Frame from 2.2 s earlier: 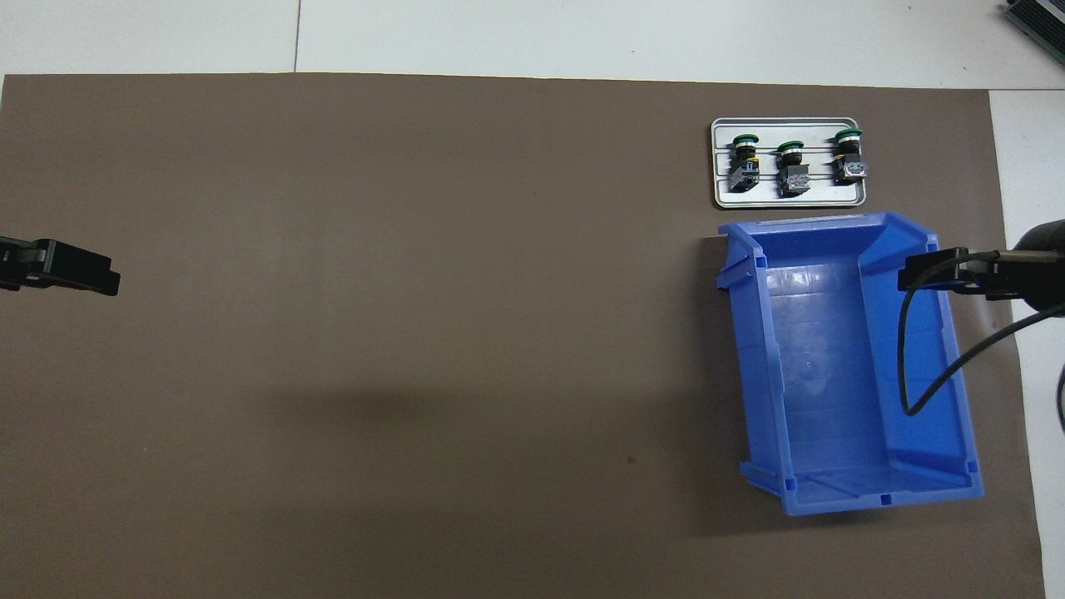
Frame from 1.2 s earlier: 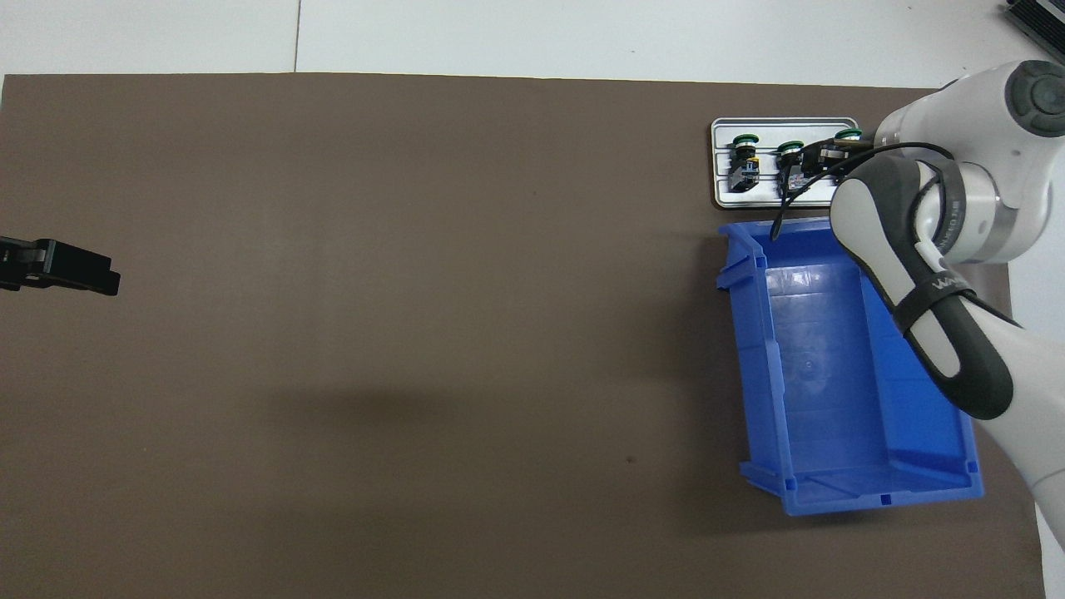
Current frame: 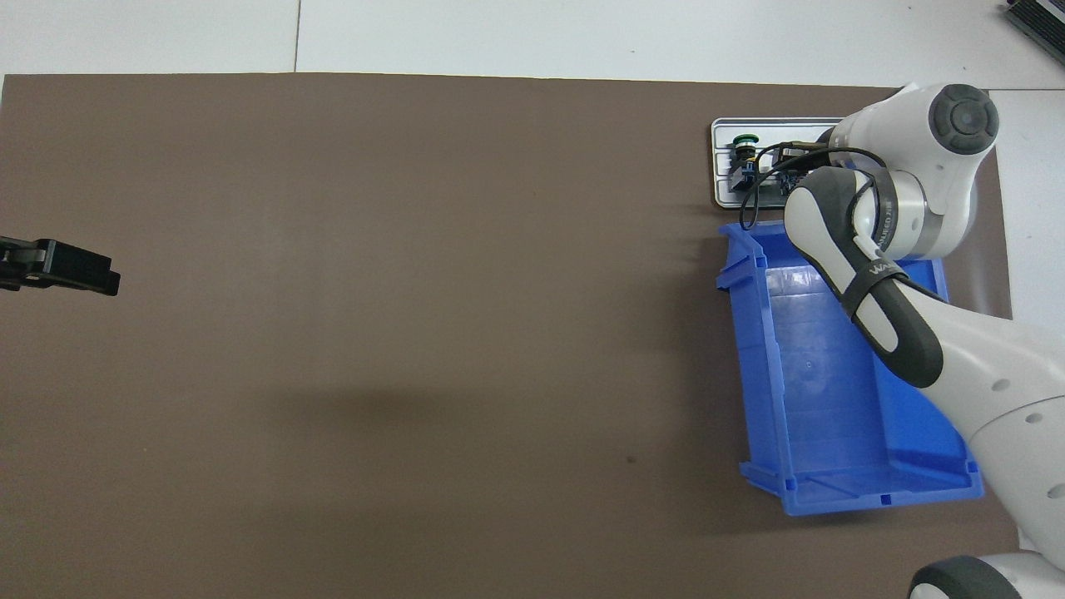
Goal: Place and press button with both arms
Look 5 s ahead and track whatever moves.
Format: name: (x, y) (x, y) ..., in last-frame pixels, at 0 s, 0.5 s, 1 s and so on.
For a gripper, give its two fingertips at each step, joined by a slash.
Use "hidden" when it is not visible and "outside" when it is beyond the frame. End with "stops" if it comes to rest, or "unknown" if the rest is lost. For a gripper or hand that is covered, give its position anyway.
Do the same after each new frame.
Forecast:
green push button: (792, 170) (791, 171) (790, 171) hidden (626, 180) hidden hidden hidden hidden (501, 318) (501, 318)
robot's left gripper: (105, 283)/(11, 279) (105, 283)/(11, 279) (105, 283)/(11, 279) (105, 283)/(11, 279) (105, 283)/(11, 279) (105, 283)/(11, 279) (105, 283)/(11, 279) (105, 283)/(11, 279) (105, 283)/(12, 279) (123, 270)/(32, 256) (218, 282)/(153, 236)
robot's right gripper: (817, 166)/(781, 162) (808, 167)/(785, 165) (809, 171)/(785, 169) (837, 150)/(807, 149) (669, 181)/(647, 162) (563, 229)/(550, 202) (488, 283)/(483, 259) (490, 276)/(489, 250) (501, 291)/(499, 240) (619, 234)/(607, 180) (791, 205)/(750, 157)

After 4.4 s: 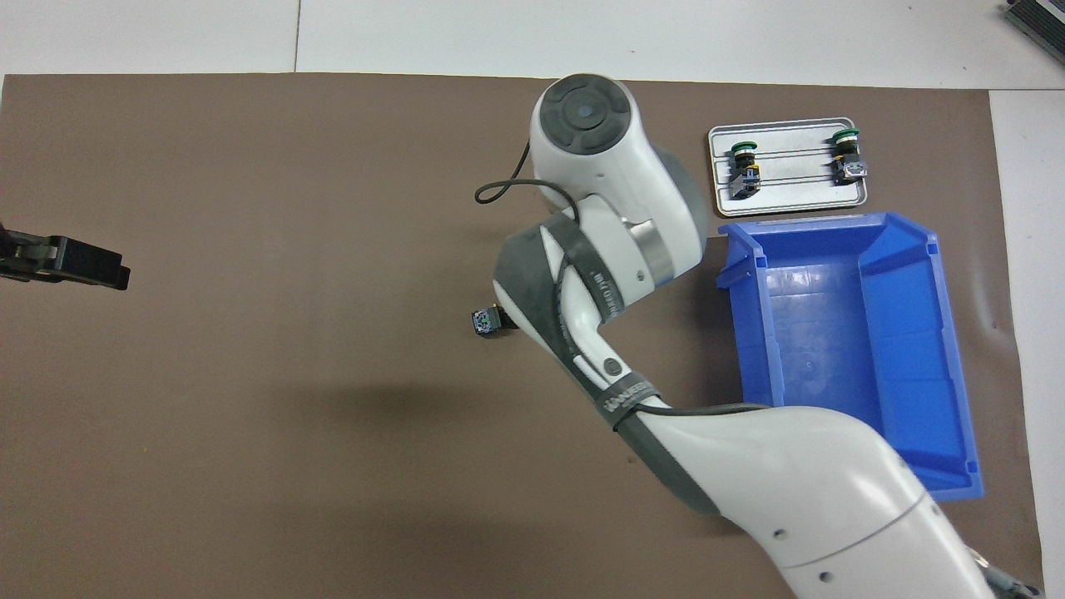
robot's left gripper: (116, 277)/(22, 270) (194, 277)/(123, 238) (277, 300)/(233, 236) (381, 310)/(354, 246) (442, 317)/(422, 258) (489, 337)/(470, 283) (515, 344)/(496, 295) (518, 336)/(501, 292) (515, 327)/(504, 300) (510, 312)/(503, 293) (438, 277)/(428, 258)
robot's right gripper: (581, 245)/(574, 192) (755, 213)/(720, 163) (902, 201)/(846, 160) (972, 261)/(905, 236) (967, 323)/(896, 308) (979, 320)/(897, 307) stops

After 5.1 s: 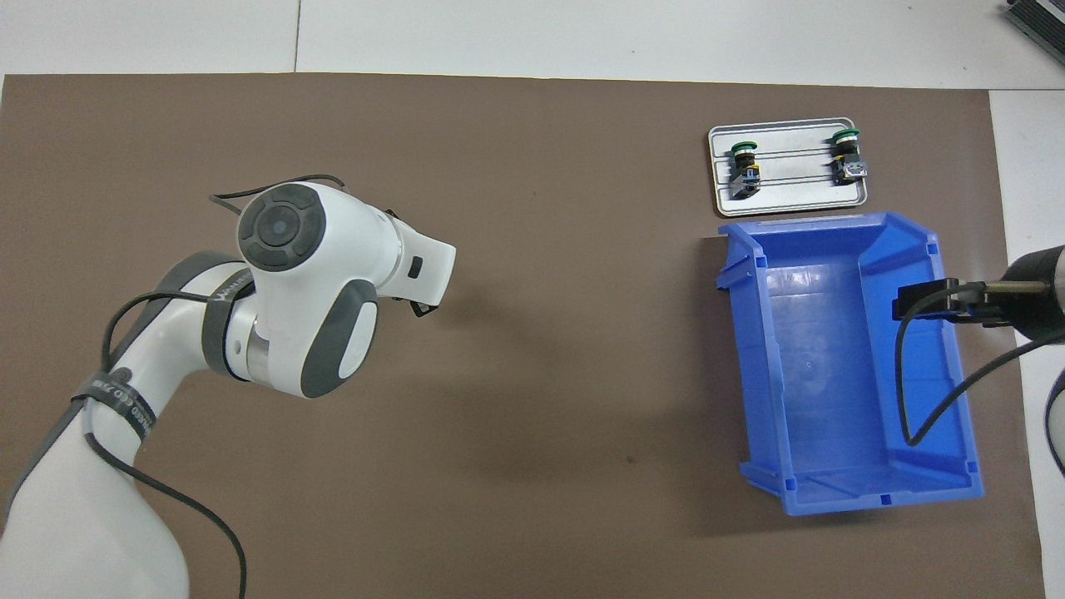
green push button: hidden (350, 260) (367, 270) (407, 276) (435, 278) (433, 295) (432, 315) (433, 324) stops
robot's left gripper: (420, 276)/(410, 256) (361, 269)/(353, 251) (376, 277)/(367, 259) (420, 283)/(409, 265) (451, 281)/(439, 262) (444, 300)/(432, 282) (445, 322)/(433, 304) (447, 325)/(436, 307) (448, 331)/(435, 310) (450, 347)/(423, 303) (428, 355)/(404, 310)

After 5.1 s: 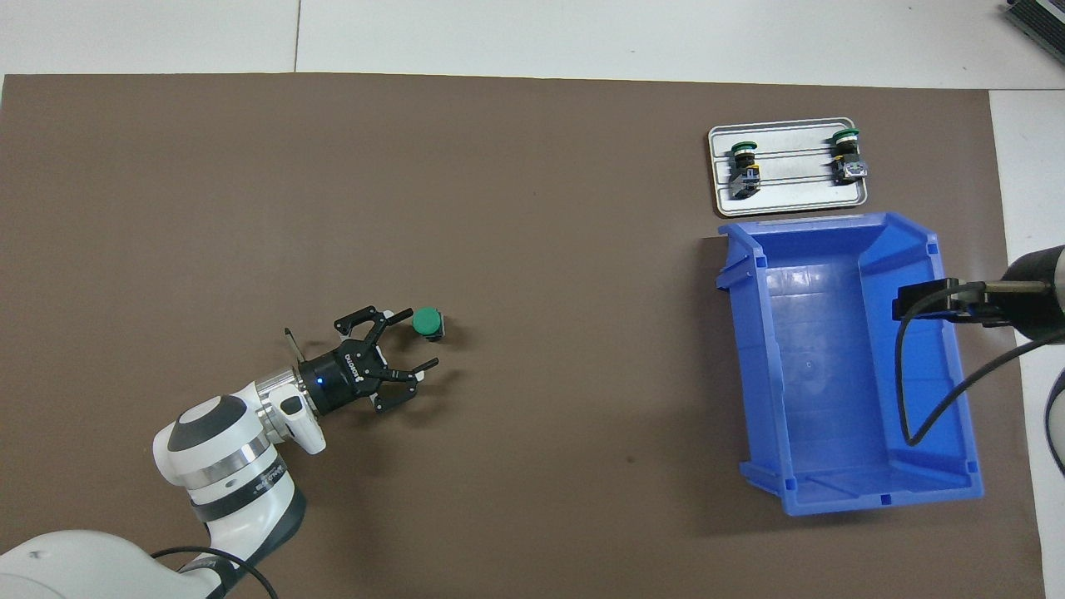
robot's left gripper: (418, 357)/(395, 310) (377, 350)/(355, 303) (331, 327)/(309, 282) (306, 321)/(287, 279) (292, 315)/(274, 276) (292, 302)/(266, 271) (336, 275)/(293, 255) (384, 285)/(364, 281) (410, 296)/(409, 295) (418, 311)/(418, 311) (422, 316)/(422, 316)

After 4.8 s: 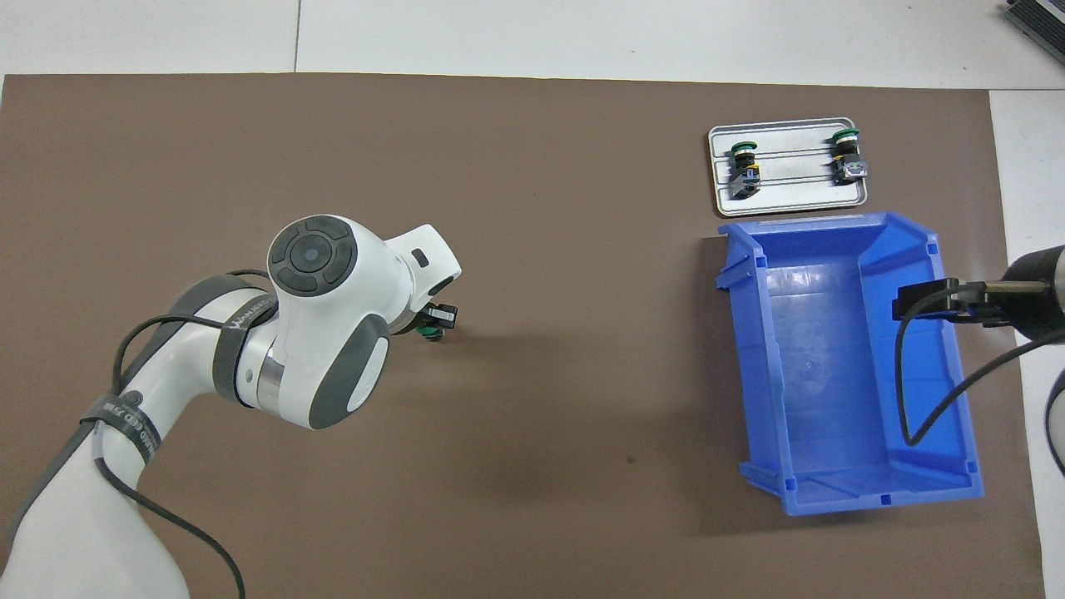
robot's left gripper: (423, 316)/(422, 316) (422, 316)/(421, 316) (410, 307)/(409, 307) (354, 302)/(306, 296) (216, 287)/(135, 273) (113, 259)/(19, 248) (96, 265)/(2, 257) (106, 273)/(14, 264) stops
robot's right gripper: (985, 316)/(900, 310) (985, 316)/(900, 310) (985, 316)/(900, 310) (985, 316)/(900, 310) (1015, 327)/(926, 319) (974, 316)/(887, 309) (739, 288)/(656, 286) (507, 299)/(443, 291) (450, 297)/(400, 282) (450, 296)/(402, 282) (460, 304)/(416, 292)

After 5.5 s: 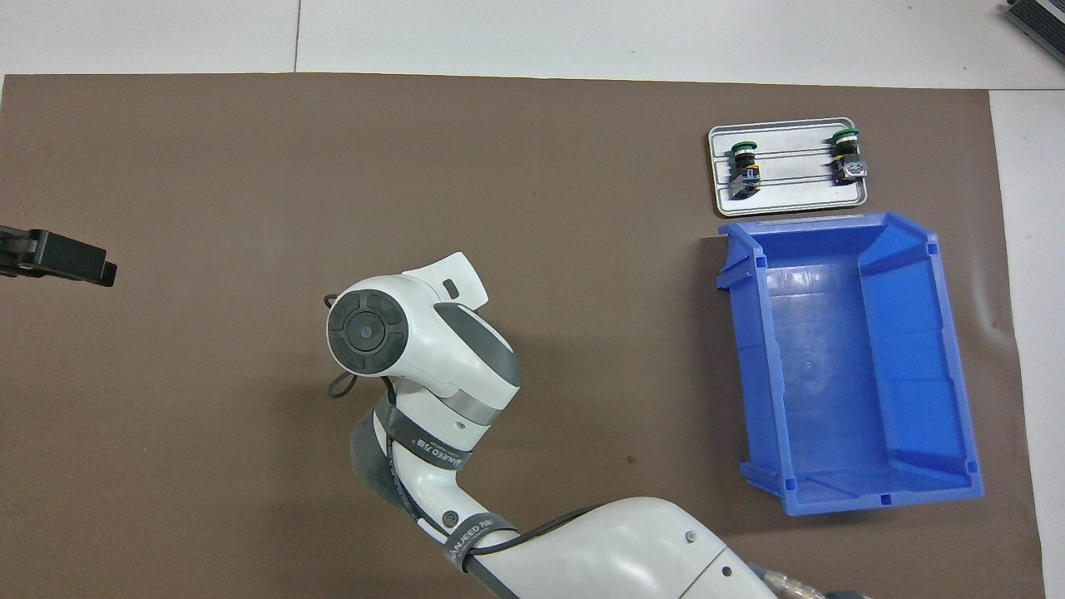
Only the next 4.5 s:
robot's right gripper: (453, 308)/(409, 297) (452, 312)/(415, 302) (442, 311)/(413, 303) (438, 310)/(416, 304) (440, 311)/(415, 303) (450, 315)/(408, 303) (449, 333)/(410, 320) (451, 339)/(416, 327) stops

